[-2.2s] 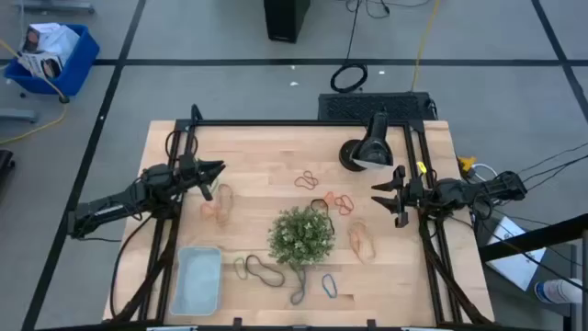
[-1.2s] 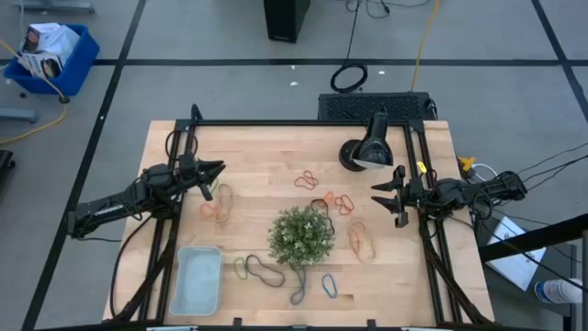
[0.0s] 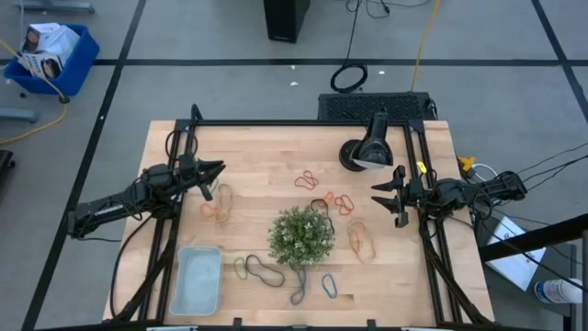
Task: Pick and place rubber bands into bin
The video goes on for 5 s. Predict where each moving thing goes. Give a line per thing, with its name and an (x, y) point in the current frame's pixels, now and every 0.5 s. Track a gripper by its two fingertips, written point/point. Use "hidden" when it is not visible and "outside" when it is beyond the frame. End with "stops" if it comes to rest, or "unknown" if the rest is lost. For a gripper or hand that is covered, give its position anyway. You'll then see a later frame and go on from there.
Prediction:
robot's left gripper: (224, 162)/(226, 166) (224, 162)/(226, 166) (224, 162)/(226, 166) (225, 164)/(227, 168) (225, 163)/(229, 174) (230, 170)/(232, 181) (231, 175)/(234, 185) (229, 180)/(229, 189) (225, 180)/(226, 189) (223, 182)/(224, 190) (224, 186)/(224, 187)

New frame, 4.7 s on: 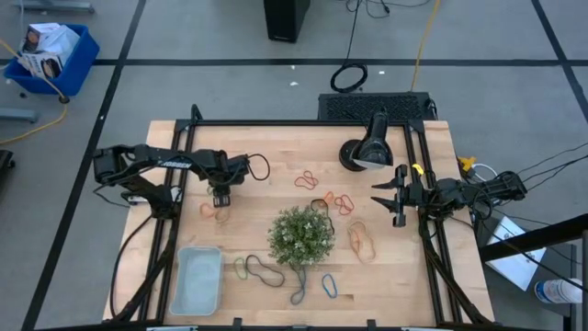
robot's left gripper: (224, 183)/(224, 190) (224, 186)/(224, 187) (221, 178)/(221, 178) (227, 180)/(227, 180) (216, 221)/(216, 221) (192, 248)/(192, 248) (196, 259)/(197, 261) (199, 253)/(201, 257) (204, 270)/(206, 274) (216, 244)/(219, 248) (228, 206)/(231, 210)

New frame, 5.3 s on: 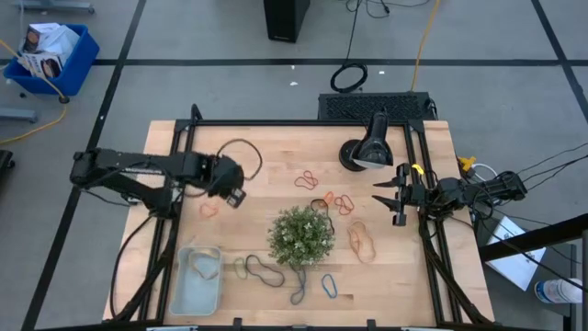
robot's left gripper: (227, 185)/(230, 188) (213, 168)/(217, 170) (204, 174)/(208, 175) (204, 183)/(208, 184) (207, 184)/(211, 186) (205, 187)/(209, 188) (206, 188)/(210, 189) (209, 189)/(209, 189) (209, 188)/(209, 188) (217, 182)/(217, 182) (221, 179)/(221, 179)

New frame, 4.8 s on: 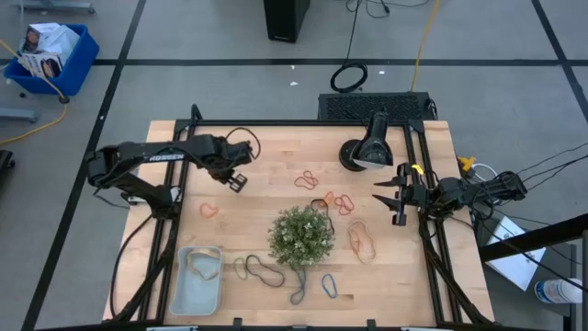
robot's left gripper: (224, 177)/(224, 177) (217, 190)/(217, 190) (207, 232)/(207, 232) (204, 262)/(204, 263) (212, 270)/(212, 270) (215, 267)/(216, 269) (207, 275)/(208, 276) (210, 272)/(211, 274) (208, 269)/(209, 271) stops

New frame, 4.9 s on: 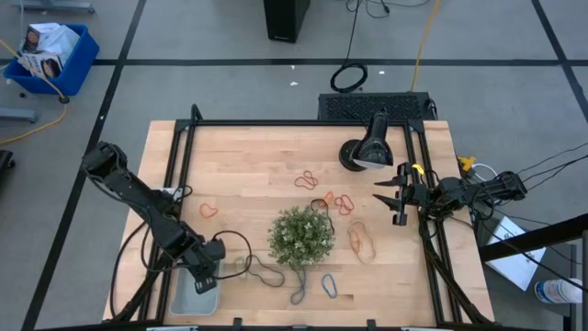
robot's left gripper: (209, 272)/(211, 278) (206, 271)/(208, 280) (236, 238)/(237, 246) (244, 229)/(243, 239) (238, 206)/(242, 213) (212, 198)/(220, 203) (205, 200)/(213, 205) (204, 202)/(211, 207) (206, 202)/(212, 209) (206, 199)/(211, 207) (201, 202)/(205, 210)

